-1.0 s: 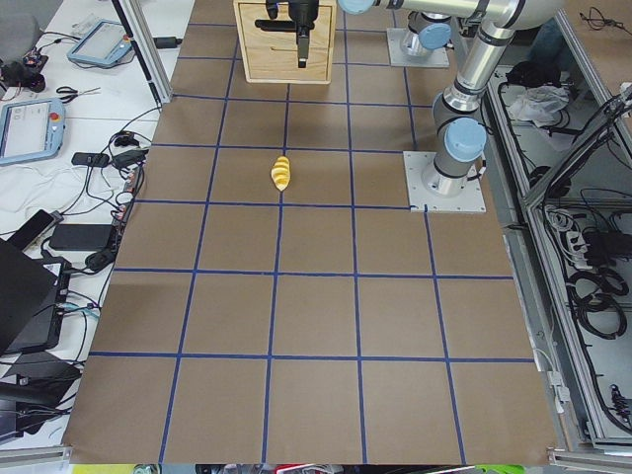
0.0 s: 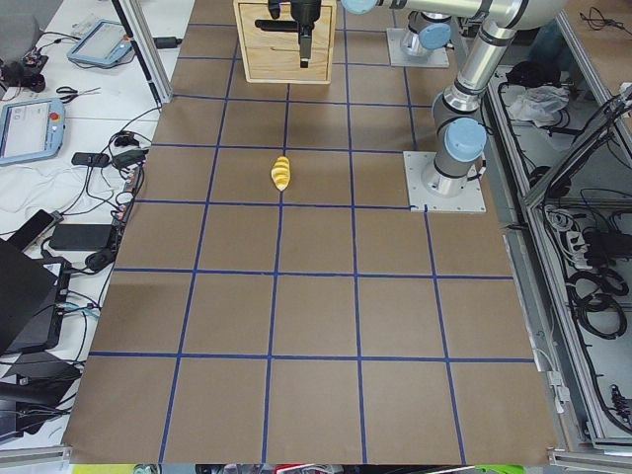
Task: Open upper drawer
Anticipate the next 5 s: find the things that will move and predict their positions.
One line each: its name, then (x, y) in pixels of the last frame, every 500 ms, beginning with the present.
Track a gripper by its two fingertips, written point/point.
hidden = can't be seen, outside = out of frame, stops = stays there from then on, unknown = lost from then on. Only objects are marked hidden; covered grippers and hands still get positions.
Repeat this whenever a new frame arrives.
black robot gripper: (304, 67)/(304, 61) (301, 66)/(301, 59) (293, 60)/(293, 54) (285, 54)/(285, 49) (284, 50)/(284, 45) (281, 55)/(281, 50) (276, 63)/(276, 58) (269, 74)/(269, 69) (262, 85)/(263, 79) (269, 86)/(270, 80) (289, 78)/(290, 72)

